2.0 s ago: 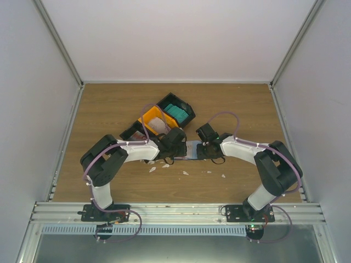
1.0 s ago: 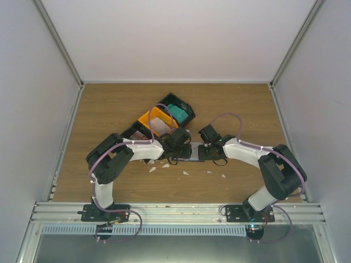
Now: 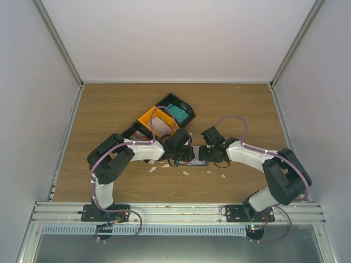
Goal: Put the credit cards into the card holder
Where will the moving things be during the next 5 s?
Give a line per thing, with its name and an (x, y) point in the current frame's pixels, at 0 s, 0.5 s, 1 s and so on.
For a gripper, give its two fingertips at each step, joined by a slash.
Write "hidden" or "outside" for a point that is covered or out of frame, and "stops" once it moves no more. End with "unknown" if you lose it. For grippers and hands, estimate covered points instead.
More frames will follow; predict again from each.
robot's left gripper: (191, 157)/(195, 157) (191, 158)/(198, 159) (189, 158)/(192, 158) (188, 160)/(191, 160) (189, 160)/(190, 160) (189, 160)/(190, 160) (189, 160)/(190, 160) (185, 153)/(191, 154) (176, 144)/(182, 144) (168, 142)/(175, 142) (162, 138)/(174, 138)
robot's right gripper: (199, 156)/(209, 157) (203, 152)/(215, 153) (200, 155)/(209, 156) (198, 160)/(205, 160) (197, 160)/(203, 161) (197, 164)/(202, 164) (196, 160)/(198, 161) (198, 158)/(198, 158) (195, 155)/(203, 156) (185, 152)/(194, 152) (182, 153)/(191, 154)

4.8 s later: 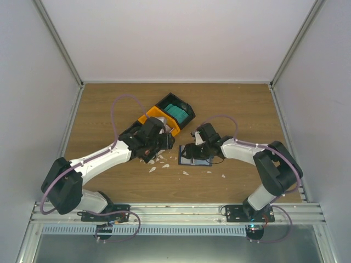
pale pink floral card: (160, 127) (160, 127) hidden hidden hidden (161, 128) (162, 128) (162, 126) (168, 119) (183, 117) (183, 117)
robot's left gripper: (163, 140)/(174, 140) (163, 133)/(175, 135) (168, 129)/(179, 133) (166, 131)/(177, 136) (168, 134)/(176, 138) (170, 134)/(174, 136) (171, 133)/(173, 134) (169, 129)/(170, 129) (169, 112)/(170, 112) (183, 117)/(183, 117) (180, 114)/(180, 114)
robot's right gripper: (181, 155)/(190, 156) (187, 143)/(197, 144) (195, 144)/(206, 145) (197, 147)/(208, 148) (197, 147)/(208, 149) (197, 147)/(208, 149) (197, 147)/(208, 149) (197, 147)/(208, 149) (187, 131)/(197, 131) (188, 126)/(192, 119) (188, 125)/(191, 120)

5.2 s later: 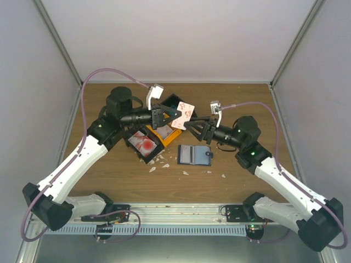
pale pink floral card: (183, 116) (184, 116) (193, 125) (203, 139) (201, 151) (197, 155) (196, 154) (195, 154) (193, 154) (188, 153) (187, 154)
robot's left gripper: (181, 114)/(181, 114) (180, 113)/(181, 114) (168, 121)/(181, 126) (175, 137)/(188, 143) (178, 152)/(188, 155) (178, 153)/(186, 154) (176, 156)/(184, 157) (176, 157)/(181, 158) stops
robot's right gripper: (185, 124)/(188, 120) (185, 120)/(185, 120) (193, 127)/(193, 127) (206, 141)/(206, 141) (203, 155)/(204, 155) (200, 154)/(200, 154) (199, 154)/(199, 155) (198, 155)/(198, 155) (196, 155)/(196, 155) (191, 155)/(191, 155) (190, 156)/(190, 156)

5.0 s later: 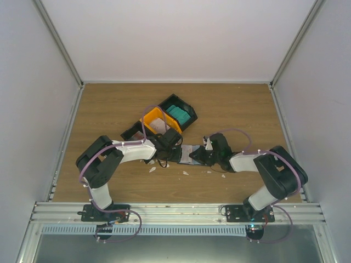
teal card: (179, 114) (179, 114) (179, 114) (179, 114) (179, 114) (179, 114) (180, 115) (180, 115) (178, 118) (178, 121) (178, 122)
joined black and orange bins: (160, 128) (160, 128) (160, 128) (160, 128) (160, 128) (160, 128) (160, 128) (160, 128) (157, 130) (157, 133) (156, 134)
robot's left gripper: (177, 157)/(180, 158) (177, 157)/(179, 157) (179, 152)/(183, 153) (181, 123)/(195, 129) (181, 101)/(193, 106) (179, 107)/(186, 110) (180, 112)/(186, 114) (181, 114)/(187, 117) (179, 118)/(183, 120) (178, 122)/(181, 124) (181, 121)/(185, 123)
robot's right gripper: (190, 156)/(190, 156) (189, 156)/(189, 156) (192, 156)/(197, 158) (201, 148)/(211, 151) (206, 146)/(217, 149) (202, 149)/(213, 151) (201, 149)/(211, 151) (200, 150)/(211, 152) (198, 149)/(208, 151) stops

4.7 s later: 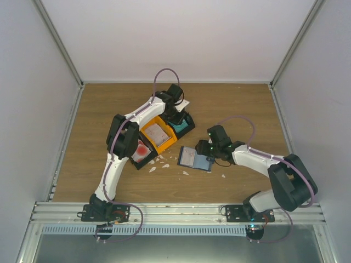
robot's left gripper: (179, 122)/(182, 124) (181, 121)/(186, 124) (178, 121)/(184, 125) (179, 123)/(183, 125) (182, 127)/(186, 129) (183, 128)/(187, 130) (181, 126)/(187, 130) (181, 126)/(186, 129) (183, 128)/(186, 130) (185, 132)/(189, 135) (186, 132)/(191, 136)

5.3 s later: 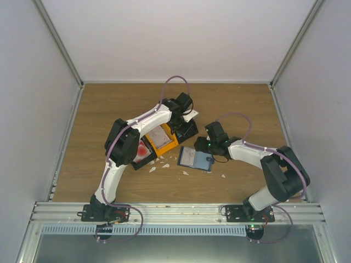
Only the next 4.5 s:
teal card: (181, 127) (181, 127) (181, 128) (181, 128) (181, 128) (181, 128) (182, 127) (180, 115) (182, 109) (181, 107)
robot's left gripper: (185, 132)/(191, 136) (186, 134)/(192, 137) (187, 133)/(192, 136) (184, 132)/(191, 137) (186, 134)/(191, 138) (187, 135)/(190, 137) (187, 132)/(188, 132) (181, 116)/(182, 116) (180, 106)/(181, 106) (181, 107)/(181, 107)
robot's right gripper: (195, 144)/(205, 147) (196, 145)/(206, 147) (196, 145)/(206, 147) (196, 145)/(206, 147) (196, 145)/(206, 147) (196, 145)/(206, 147) (196, 144)/(207, 147) (191, 128)/(201, 131) (182, 115)/(188, 118) (182, 112)/(182, 113)

